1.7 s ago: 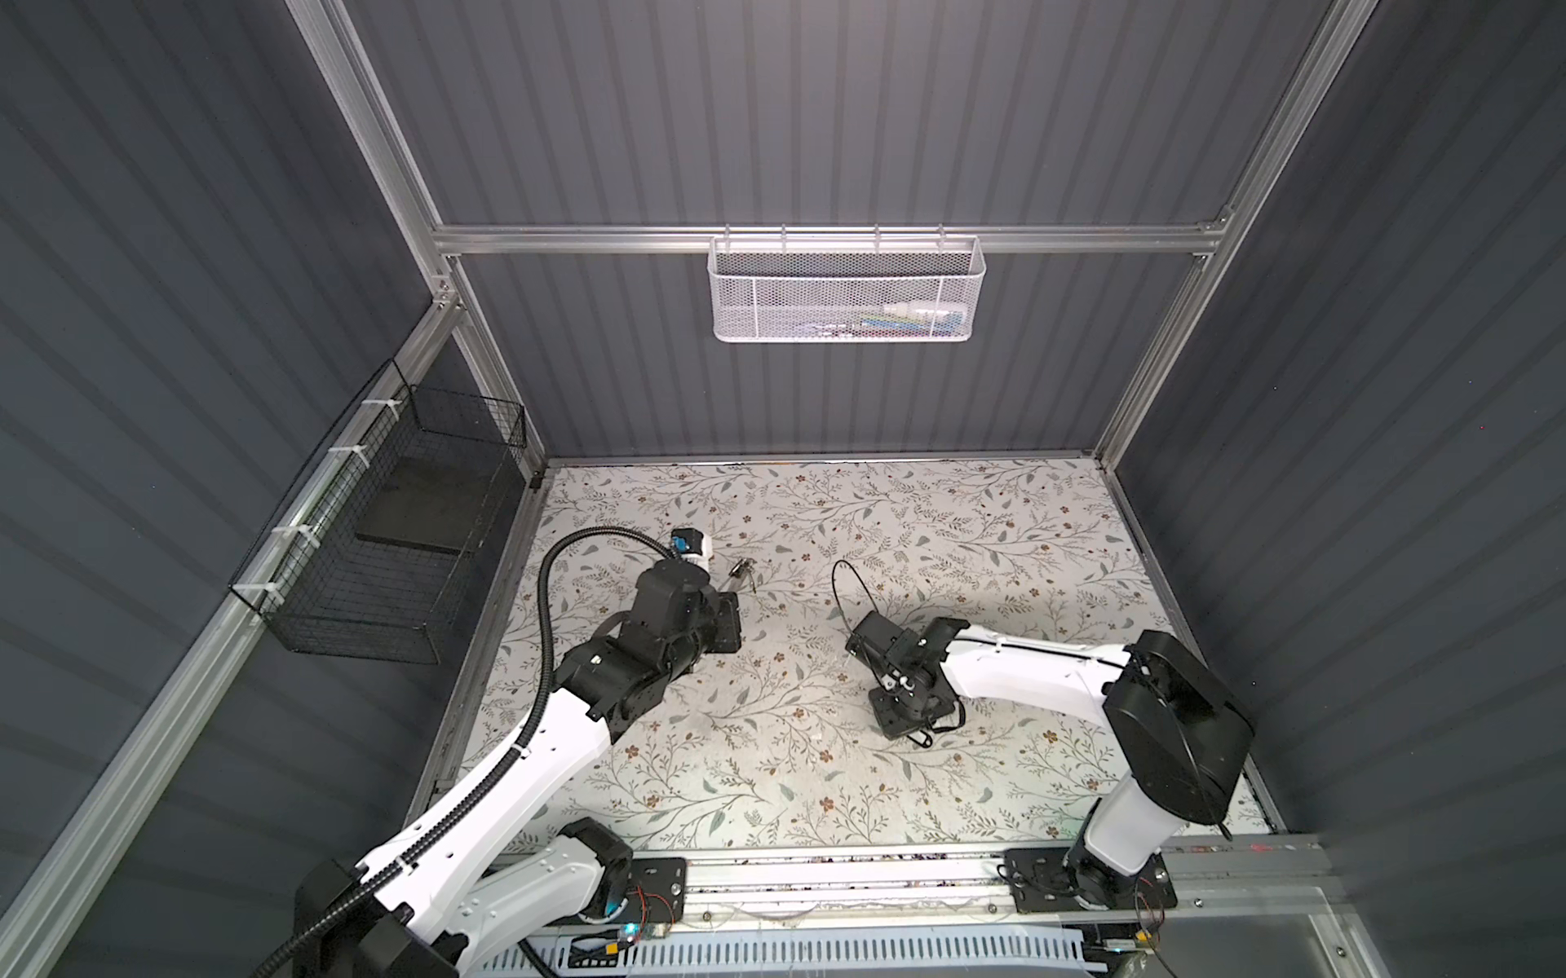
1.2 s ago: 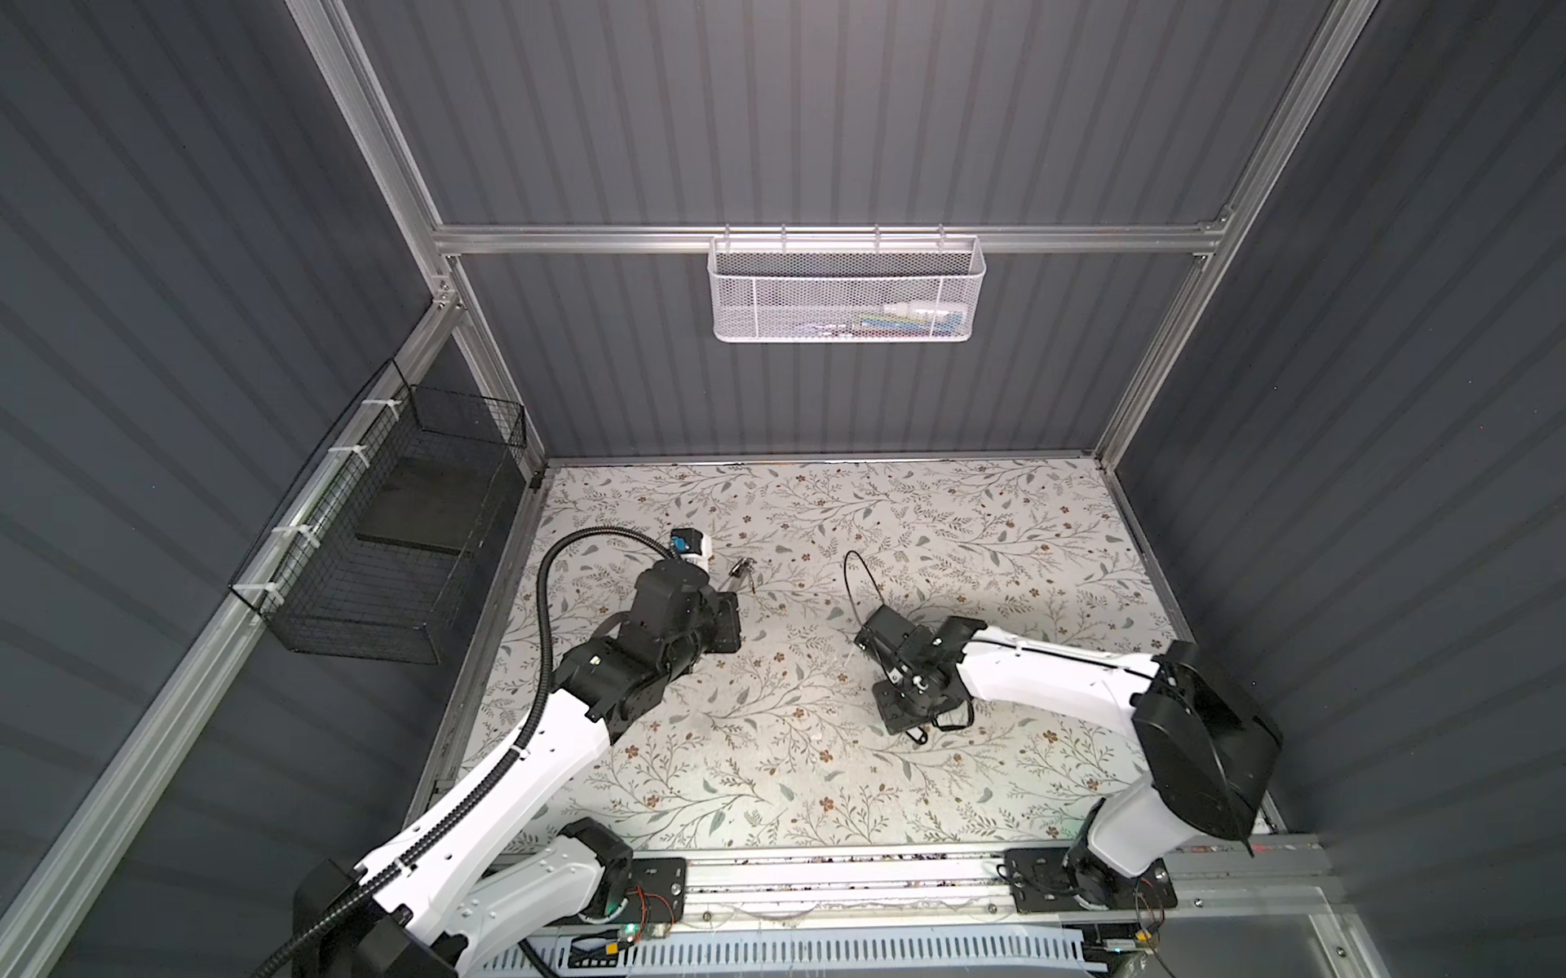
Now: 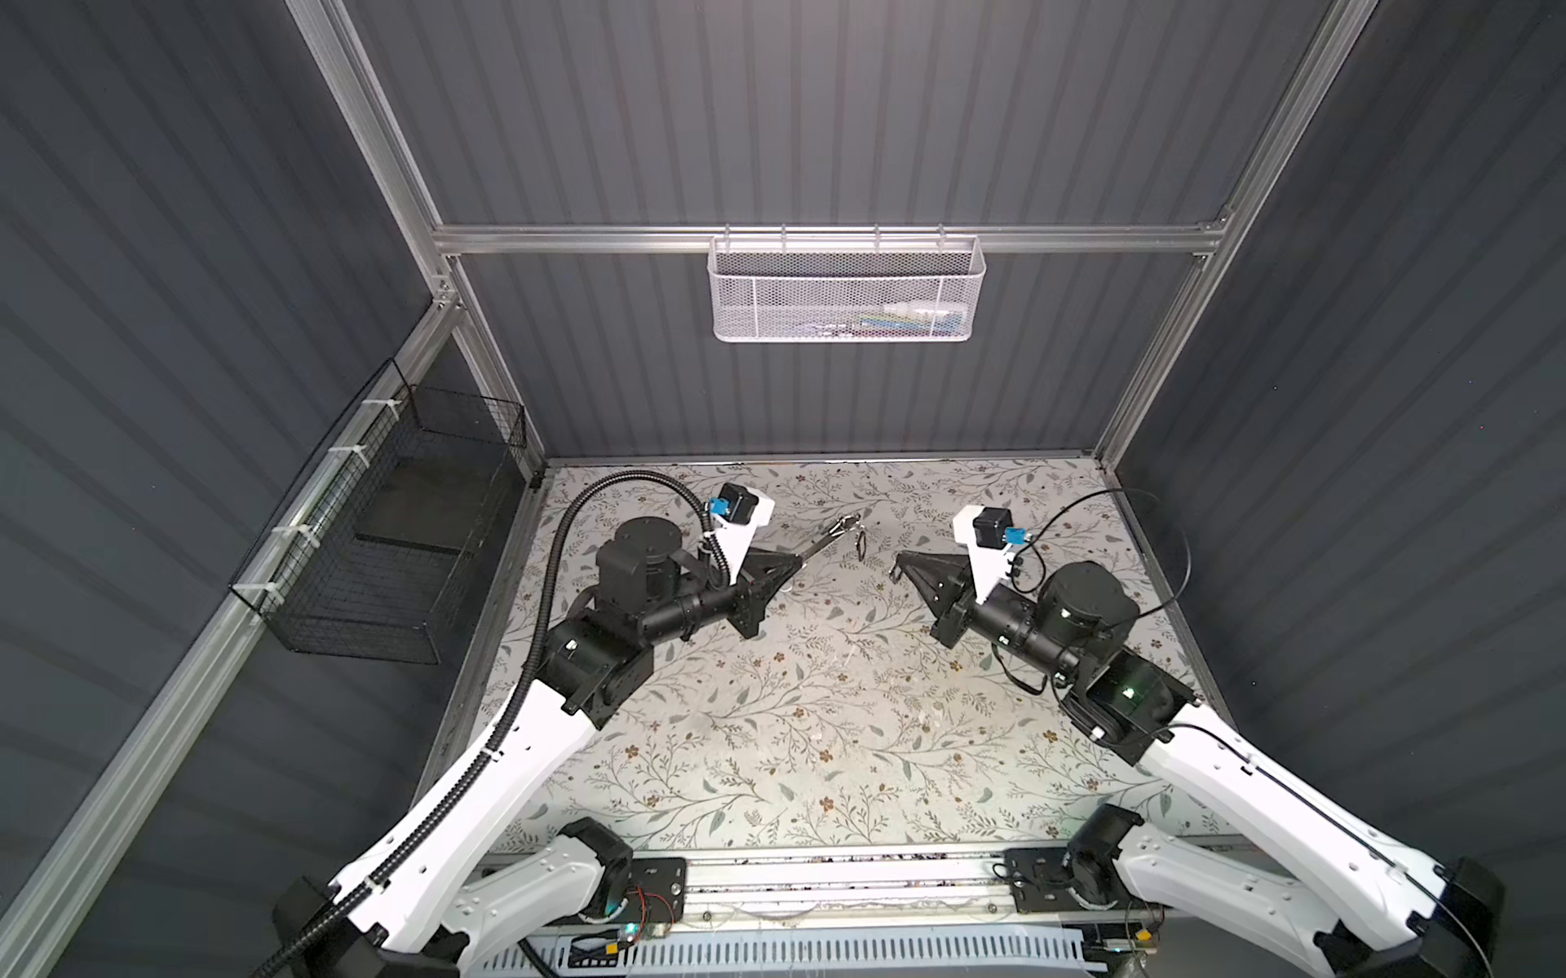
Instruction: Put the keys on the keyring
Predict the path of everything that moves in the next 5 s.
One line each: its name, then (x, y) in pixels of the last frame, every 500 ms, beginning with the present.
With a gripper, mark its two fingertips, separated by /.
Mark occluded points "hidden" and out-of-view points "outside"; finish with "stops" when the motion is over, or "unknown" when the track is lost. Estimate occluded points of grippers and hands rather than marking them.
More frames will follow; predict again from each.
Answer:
metal keyring plate: (817, 543) (822, 535) (825, 575) (830, 587) (825, 579) (821, 571) (827, 566) (867, 576) (870, 579) (866, 589) (855, 607)
key with black tag: (896, 572) (876, 579) (876, 553) (847, 565) (848, 587) (850, 608) (858, 623) (878, 616) (890, 611) (882, 600) (858, 593)
second key with black tag: (861, 538) (861, 535) (861, 579) (871, 599) (865, 590) (859, 582) (865, 576) (915, 586) (919, 592) (911, 612) (887, 646)
robot's left gripper: (798, 560)/(799, 561) (804, 553)/(804, 554) (805, 584)/(805, 584) (805, 596)/(806, 596) (793, 584)/(793, 584) (793, 577)/(794, 578) (802, 571)/(803, 572) (847, 577)/(847, 578) (853, 580)/(854, 580) (836, 587)/(837, 587) (837, 605)/(837, 605)
robot's right gripper: (899, 557)/(899, 557) (880, 561)/(880, 561) (880, 535)/(880, 534) (847, 546)/(847, 546) (822, 599)/(822, 599) (825, 601)/(825, 601) (863, 612)/(864, 612) (881, 602)/(881, 601) (887, 597)/(888, 595) (920, 551)/(923, 550) (859, 577)/(860, 576)

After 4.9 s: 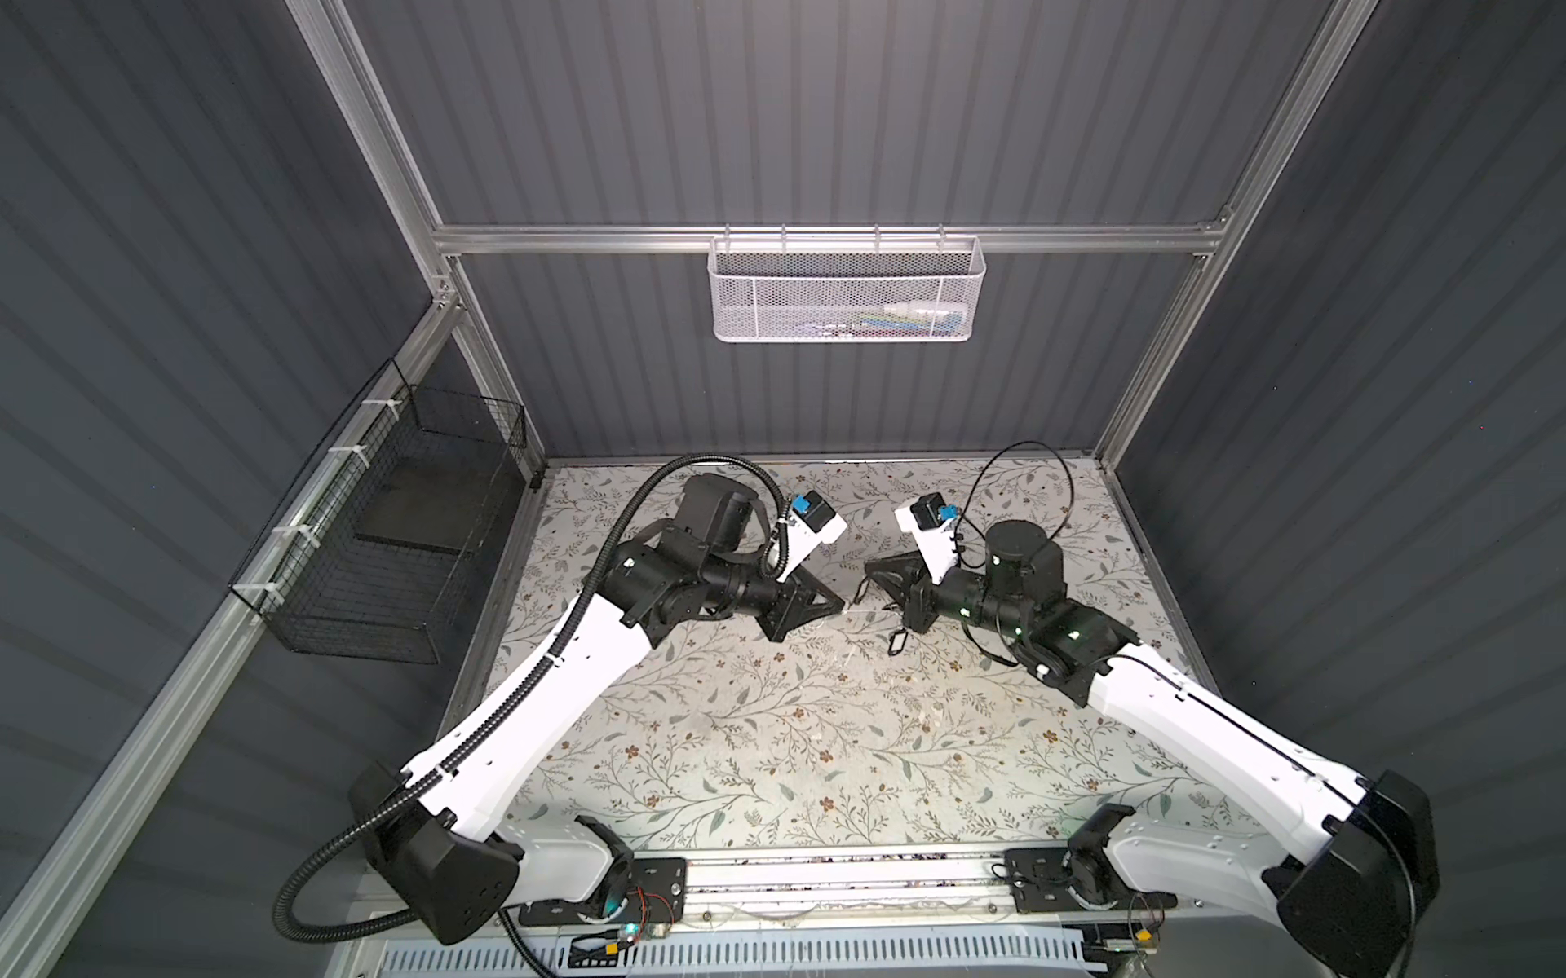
metal keyring plate: (859, 604) (829, 625) (833, 627) (830, 633) (822, 635) (816, 632) (807, 634) (796, 640) (788, 636) (796, 642) (795, 648)
key with black tag: (861, 587) (833, 632) (856, 621) (857, 630) (862, 657) (870, 667) (869, 667) (869, 667) (871, 667) (875, 674) (903, 692)
second key with black tag: (898, 638) (814, 694) (870, 677) (864, 689) (829, 706) (844, 687) (848, 681) (824, 696) (811, 695) (831, 697) (826, 700)
robot's left gripper: (839, 604)/(840, 605) (826, 588)/(827, 589) (823, 597)/(823, 598) (831, 603)/(832, 604) (832, 605)/(832, 605) (812, 603)/(813, 604) (797, 606)/(798, 607) (789, 613)/(790, 614) (783, 609)/(784, 609) (788, 616)/(789, 617) (791, 619)/(792, 620)
robot's right gripper: (865, 568)/(867, 567) (832, 621)/(833, 620) (867, 592)/(868, 590) (858, 597)/(860, 594) (853, 595)/(854, 593) (866, 618)/(878, 610) (856, 649)/(873, 648) (855, 682)/(877, 682) (850, 642)/(872, 642) (858, 664)/(881, 660) (892, 695)/(914, 688)

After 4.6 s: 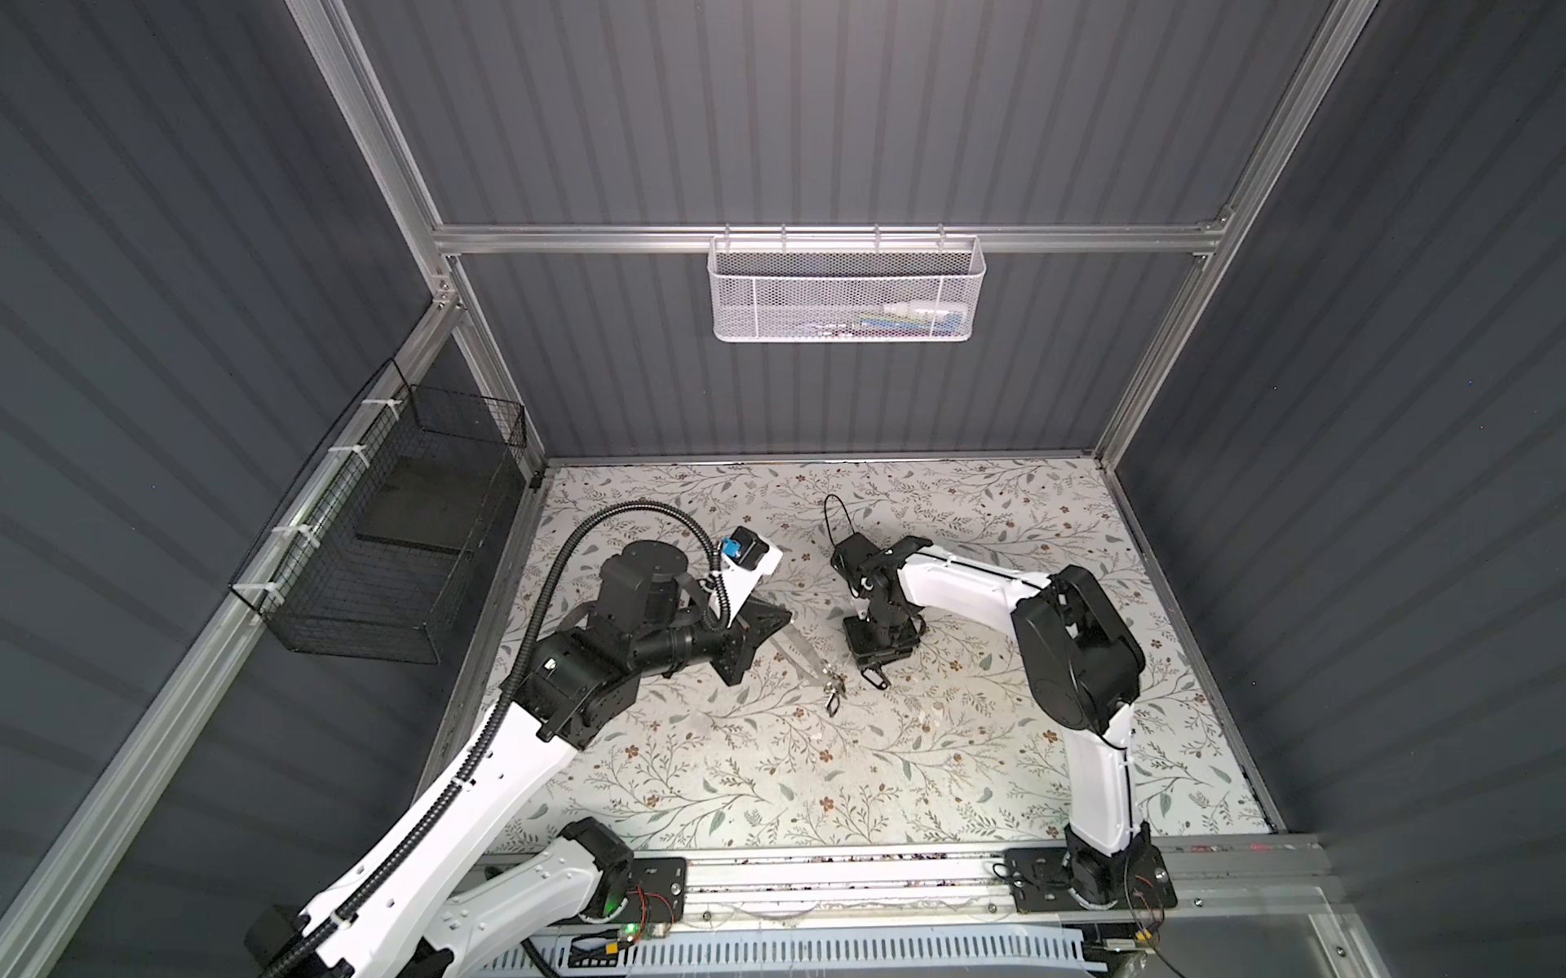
key with black tag: (876, 675) (902, 691) stops
robot's right gripper: (859, 667)/(881, 663) (895, 695)/(917, 689) (886, 677)/(903, 676) (883, 680)/(897, 681) (888, 681)/(898, 682) (884, 688)/(892, 689) (885, 689)/(890, 689) (885, 688)/(891, 689) (886, 687)/(893, 688) stops

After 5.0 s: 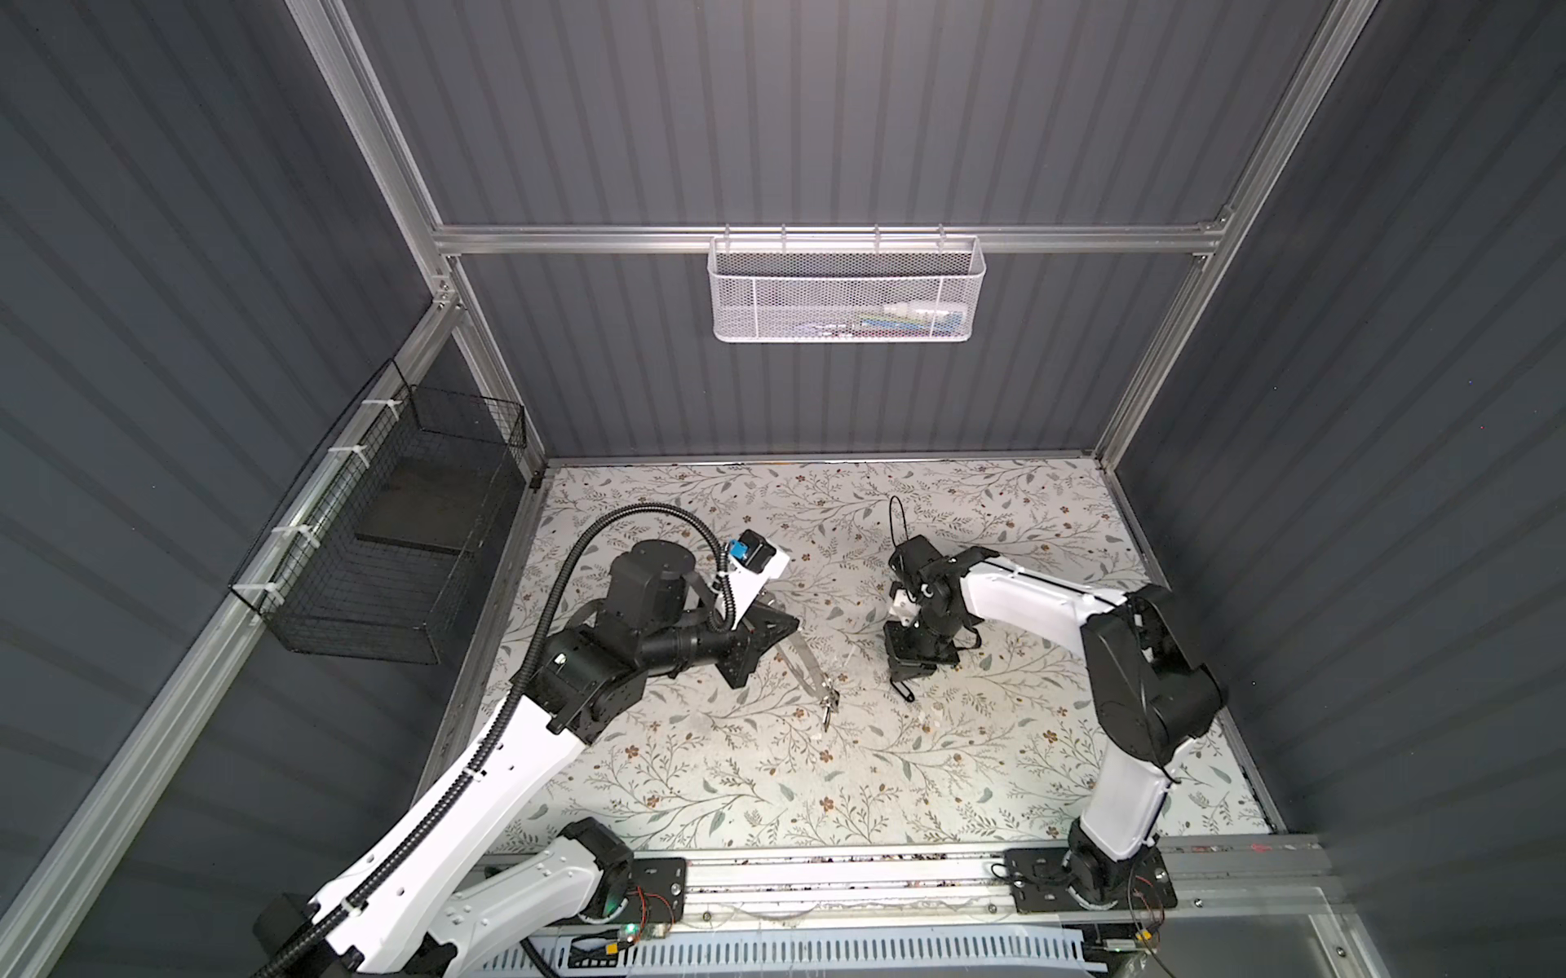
metal keyring plate: (800, 650) (802, 641) (812, 625) (819, 615) (816, 617) (815, 617) (815, 616) stops
key with black tag: (900, 687) (895, 628) (880, 600) (862, 594) (845, 599) (831, 603) (828, 604) (827, 608) (826, 609) (828, 601) (834, 589)
second key with black tag: (830, 707) (833, 694) (843, 679) (850, 673) (846, 682) (839, 684) (841, 678) (838, 683) (842, 682) (829, 683) (825, 681)
robot's left gripper: (796, 624)/(797, 625) (796, 619)/(797, 620) (816, 583)/(817, 584) (824, 583)/(825, 584) (817, 592)/(818, 593) (815, 593)/(816, 594) (814, 592)/(814, 593) (813, 591)/(813, 592) (810, 591)/(810, 592) (815, 585)/(816, 586) (822, 573)/(823, 574)
robot's right gripper: (895, 679)/(895, 679) (905, 625)/(905, 625) (900, 567)/(900, 567) (864, 585)/(865, 584) (840, 585)/(841, 585) (835, 592)/(835, 592) (834, 592)/(834, 592) (830, 597)/(831, 596) (828, 605)/(828, 605) (821, 615)/(832, 594) (873, 591)/(892, 568)

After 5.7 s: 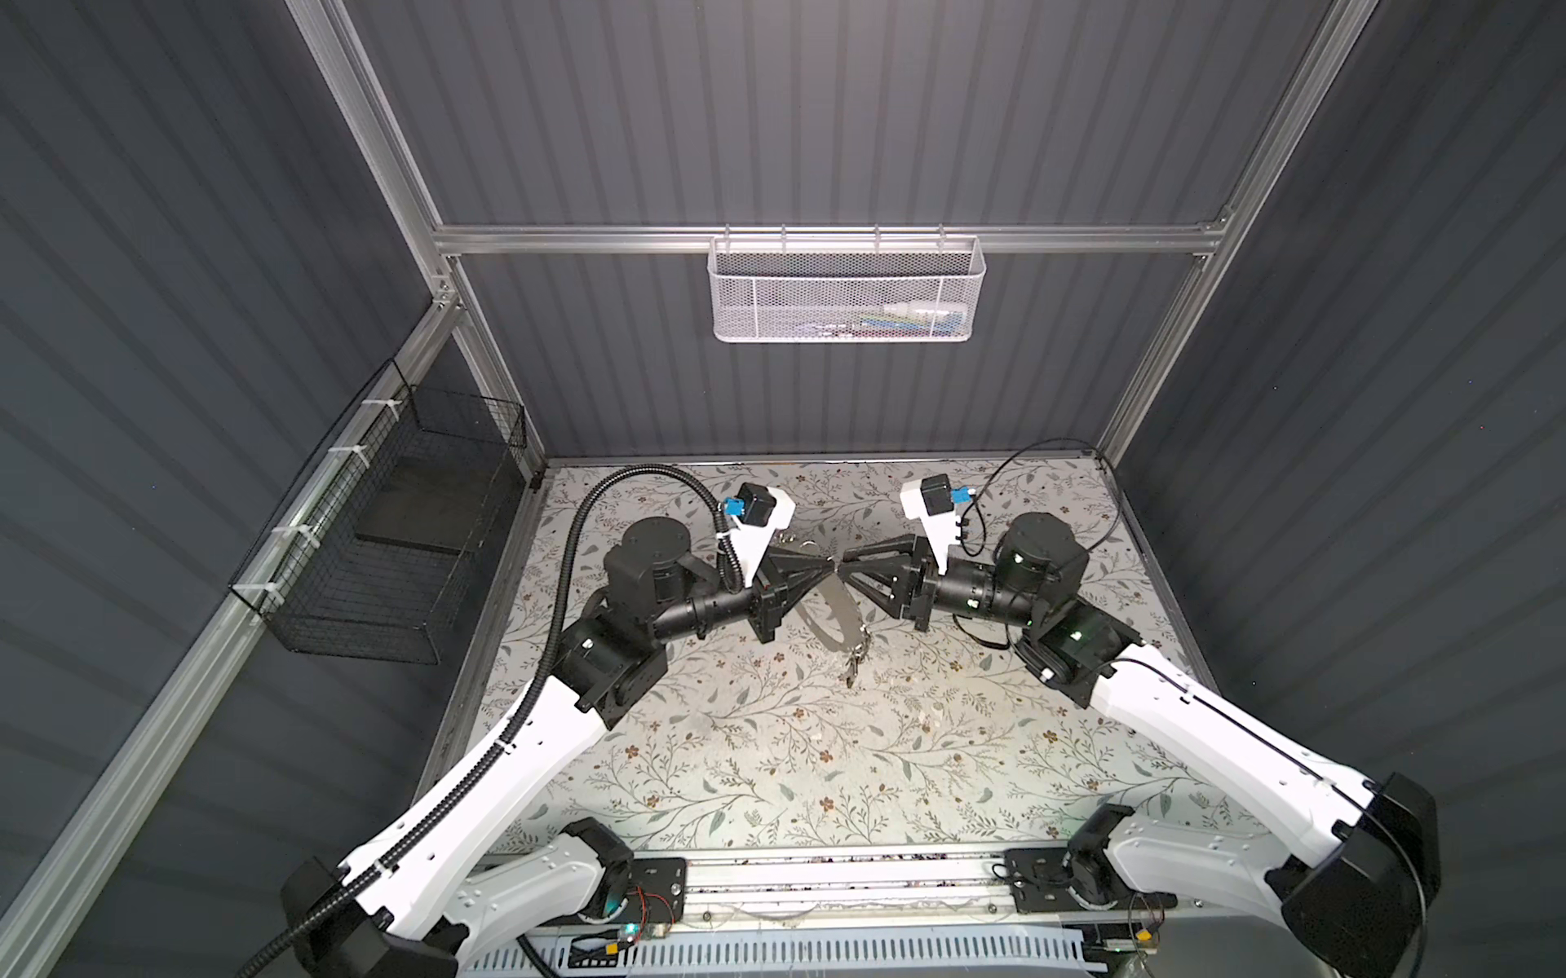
key with black tag: (839, 577) (842, 584) (853, 588) (861, 603) (861, 619) (856, 620) (856, 626) (859, 623) (855, 611) (856, 593) (854, 585)
second key with black tag: (854, 667) (850, 663) (863, 667) (873, 677) (862, 692) (849, 695) (851, 699) (876, 689) (866, 681) (870, 664) (881, 660)
robot's left gripper: (832, 565)/(833, 566) (833, 565)/(834, 566) (832, 563)/(839, 570) (832, 579)/(839, 588) (833, 593)/(839, 601) (837, 597)/(842, 604) (841, 602)/(844, 606) (844, 607)/(845, 608) (840, 598)/(841, 599) (841, 575)/(842, 576) (841, 570)/(841, 571)
robot's right gripper: (839, 569)/(844, 556) (835, 567)/(835, 565) (857, 570)/(858, 570) (859, 585)/(859, 585) (852, 605)/(852, 604) (850, 606)/(850, 606) (848, 608)/(848, 608) (850, 607)/(850, 607) (858, 601)/(869, 582) (867, 587)/(879, 566) (855, 585)/(864, 570)

